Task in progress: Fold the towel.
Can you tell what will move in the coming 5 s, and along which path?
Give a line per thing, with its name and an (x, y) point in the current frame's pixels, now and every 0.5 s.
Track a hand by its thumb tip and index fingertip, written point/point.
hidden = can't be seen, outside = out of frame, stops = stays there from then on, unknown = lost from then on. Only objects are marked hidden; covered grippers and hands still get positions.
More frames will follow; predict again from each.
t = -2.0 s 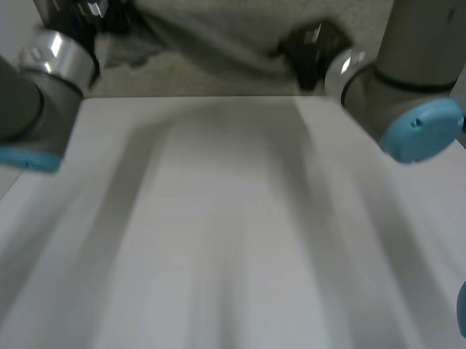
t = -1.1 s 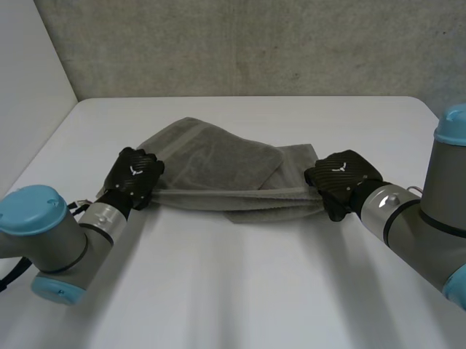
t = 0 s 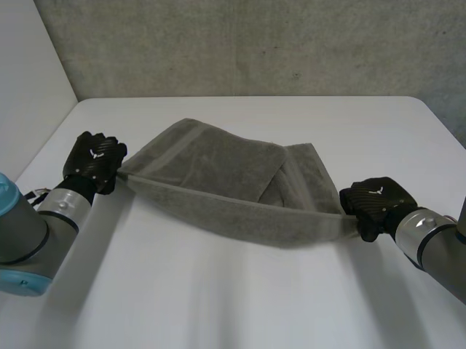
grey towel: (233, 187) (233, 188) (232, 145) (225, 159) (217, 140) (204, 81) (218, 155) (233, 178) (236, 207) (232, 211) (231, 211)
left robot hand: (114, 179)/(121, 166) (114, 178)/(120, 165) (77, 114)/(83, 95) (76, 92)/(83, 74) (87, 70)/(94, 56) (68, 55)/(76, 41) (90, 154)/(96, 141) (81, 123)/(86, 113) (114, 172)/(124, 158) (125, 187)/(136, 160) (123, 201)/(134, 172)
right robot hand: (363, 230)/(347, 211) (355, 238)/(337, 218) (404, 142)/(388, 116) (398, 97)/(380, 73) (348, 63)/(335, 41) (348, 59)/(335, 35) (351, 153)/(330, 132) (398, 129)/(375, 104) (366, 176)/(344, 151) (356, 203)/(328, 160) (362, 224)/(334, 167)

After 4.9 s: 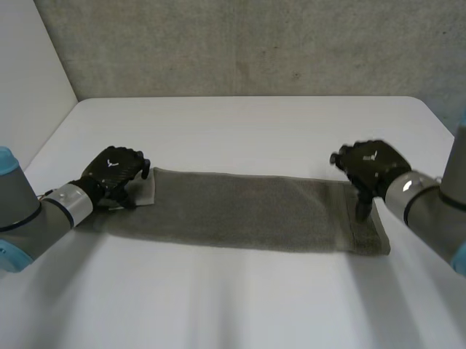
grey towel: (232, 211) (230, 210) (230, 210) (271, 214) (254, 217) (245, 219) (241, 220) (238, 223) (235, 225) (232, 228) (232, 228)
left robot hand: (132, 206)/(144, 177) (90, 180)/(94, 151) (127, 190)/(133, 159) (125, 188)/(128, 156) (126, 194)/(131, 149) (130, 198)/(137, 149) (135, 202)/(144, 153) (139, 202)/(148, 152) (142, 203)/(151, 152) (145, 203)/(155, 152) (198, 210)/(210, 156)
right robot hand: (361, 217)/(333, 161) (365, 249)/(337, 188) (376, 251)/(362, 227) (438, 226)/(422, 200) (283, 205)/(265, 176) (249, 209)/(226, 172) (296, 231)/(266, 181) (271, 245)/(239, 194) (246, 259)/(212, 208) (221, 273)/(185, 221) (276, 240)/(255, 181)

